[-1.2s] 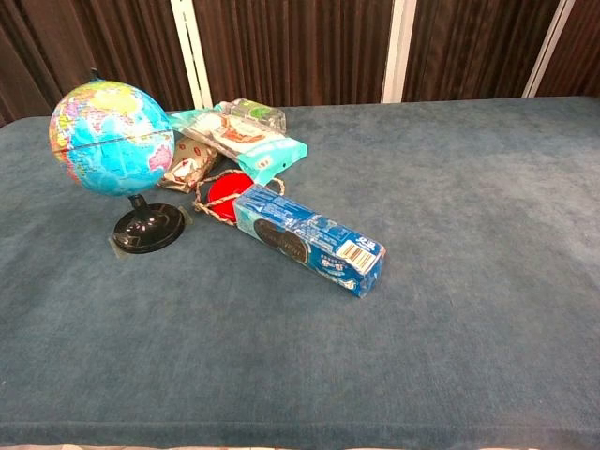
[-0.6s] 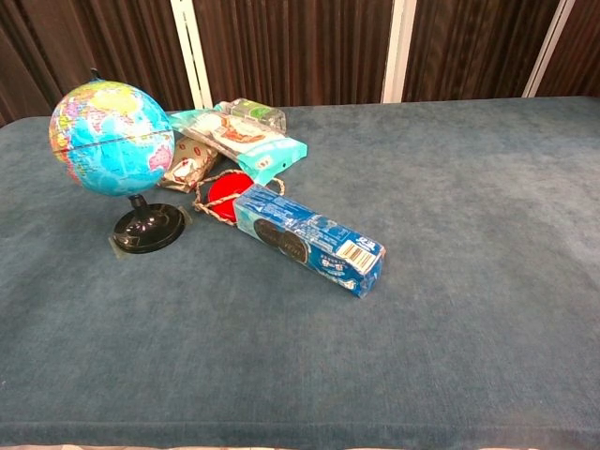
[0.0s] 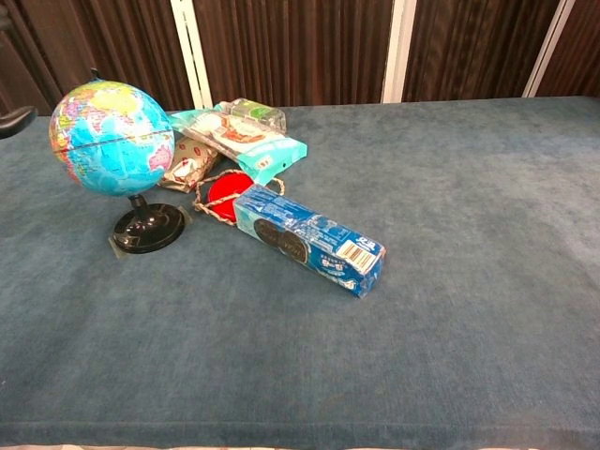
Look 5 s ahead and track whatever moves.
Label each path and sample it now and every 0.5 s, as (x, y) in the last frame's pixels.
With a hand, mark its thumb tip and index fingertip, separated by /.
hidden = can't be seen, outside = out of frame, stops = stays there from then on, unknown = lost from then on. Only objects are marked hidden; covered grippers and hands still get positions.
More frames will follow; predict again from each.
black robot hand: (35, 111)/(7, 11) (87, 111)/(60, 27) (90, 116)/(62, 37) (78, 117)/(48, 41) (66, 122)/(36, 49) (49, 122)/(22, 55) (17, 131)/(9, 72) (43, 129)/(29, 60) (86, 122)/(55, 43) (81, 126)/(50, 49) (63, 130)/(30, 54)

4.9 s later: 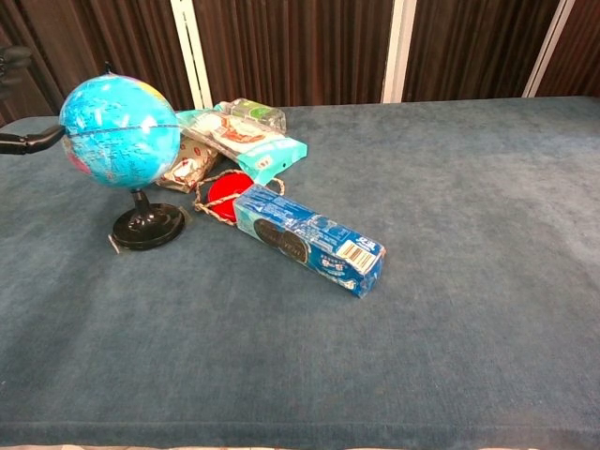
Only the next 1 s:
black robot hand: (64, 129)/(31, 53) (59, 130)/(26, 57) (26, 136)/(0, 66)

